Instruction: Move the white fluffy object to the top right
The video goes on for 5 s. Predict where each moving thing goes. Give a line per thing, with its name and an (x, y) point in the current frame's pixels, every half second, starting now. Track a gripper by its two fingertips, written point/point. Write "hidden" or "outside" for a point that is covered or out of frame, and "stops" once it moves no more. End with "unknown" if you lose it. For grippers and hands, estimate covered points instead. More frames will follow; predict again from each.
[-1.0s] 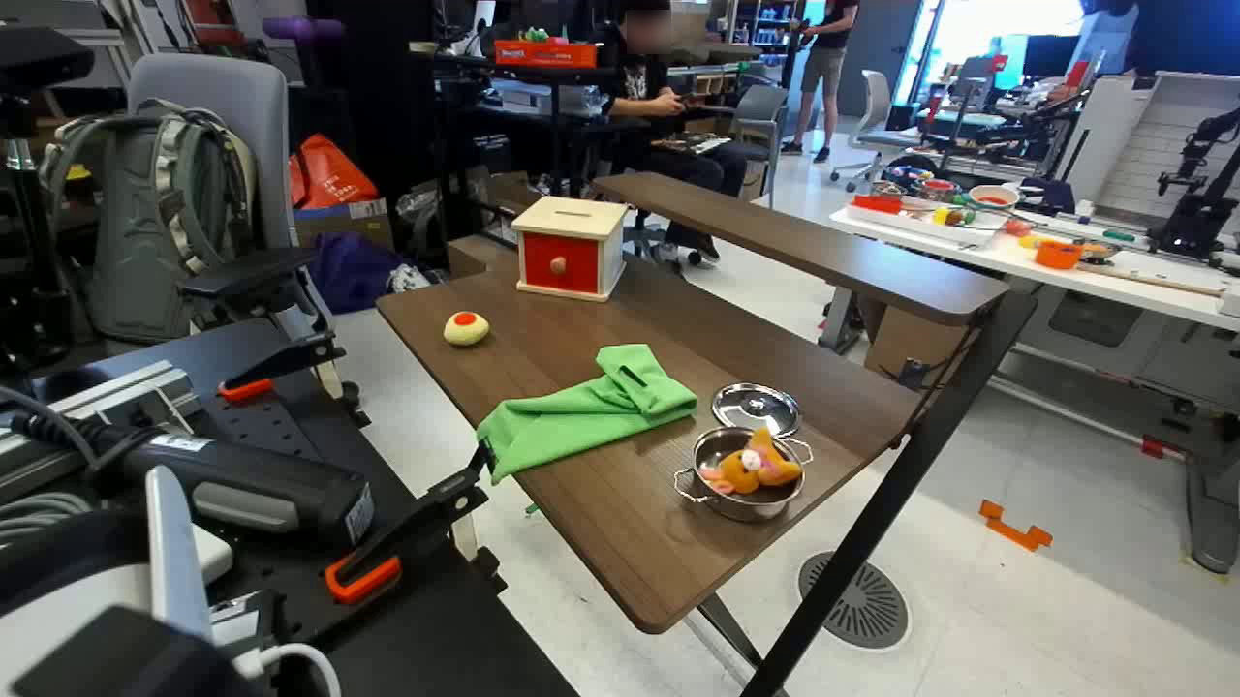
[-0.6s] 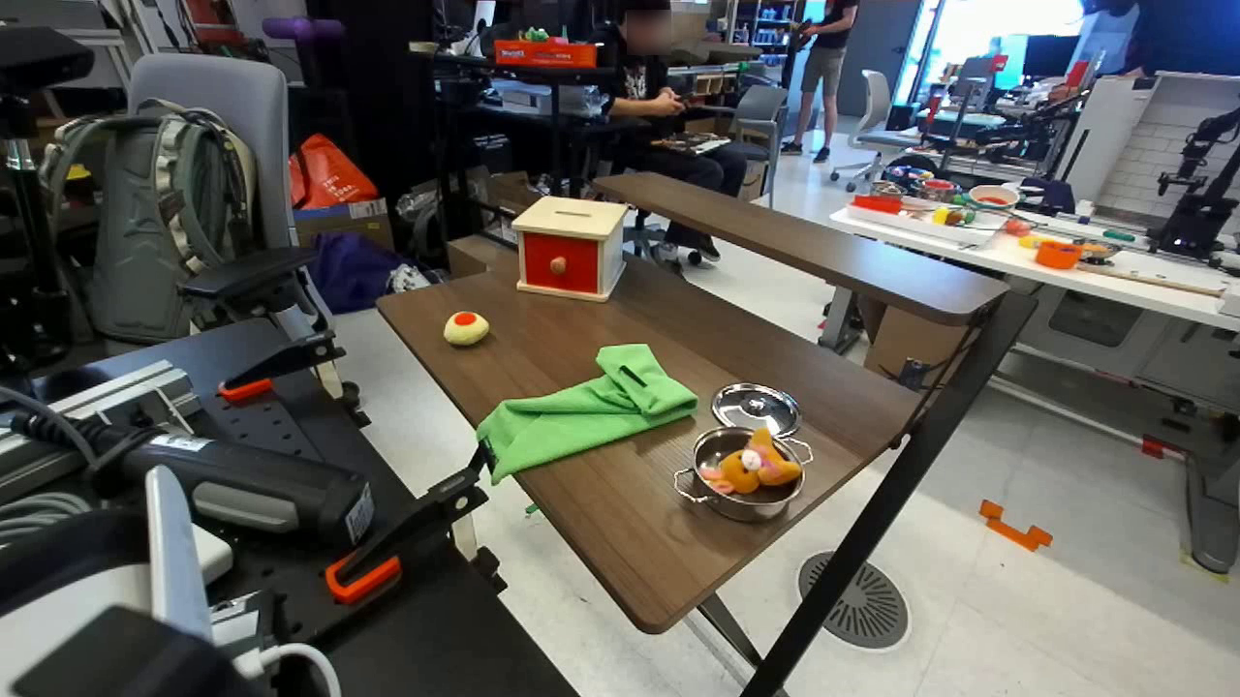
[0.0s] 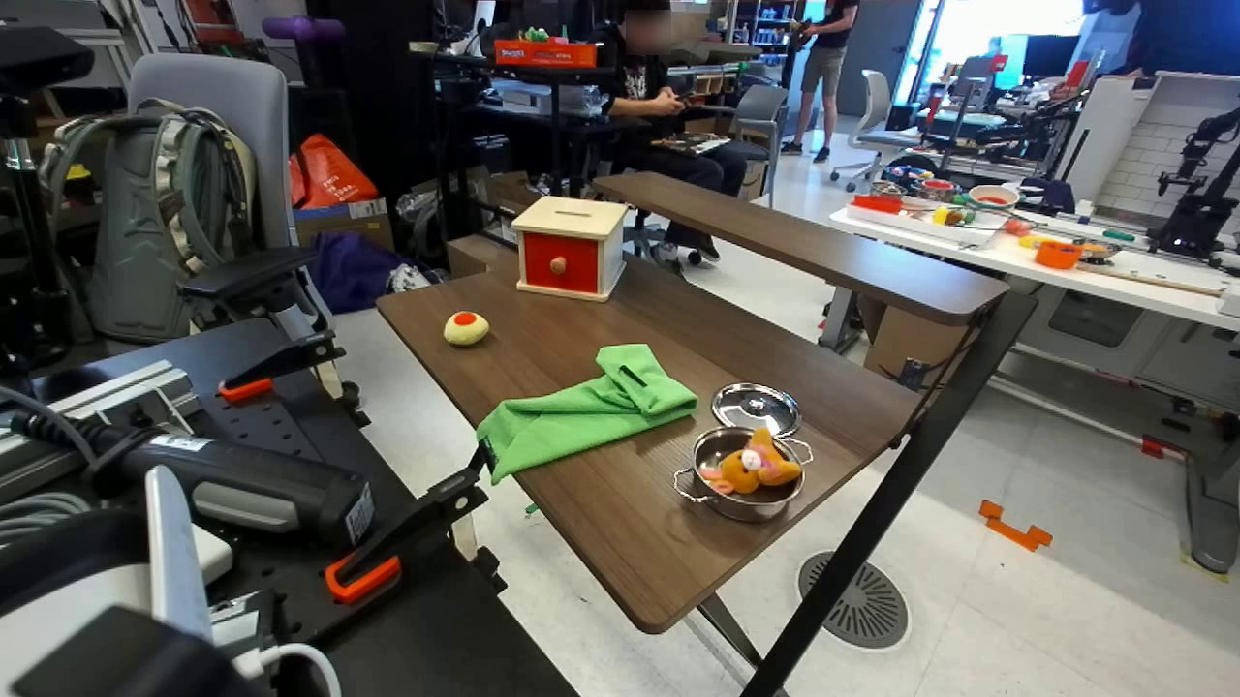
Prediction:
round cream plush toy with red spot: (465, 329) (465, 329) (465, 329) (465, 329) (468, 330) (472, 332) (484, 326) (541, 274) (603, 231) (672, 265) (694, 321)
gripper: outside (386, 112)/(331, 86) (437, 218)/(393, 189) (481, 283)/(446, 257) (479, 321)/(447, 296) (470, 343)/(456, 332) (477, 339)/(473, 337) (522, 273)/(517, 271) (603, 237)/(598, 234) (676, 272)/(671, 268) (687, 340)/(682, 336)

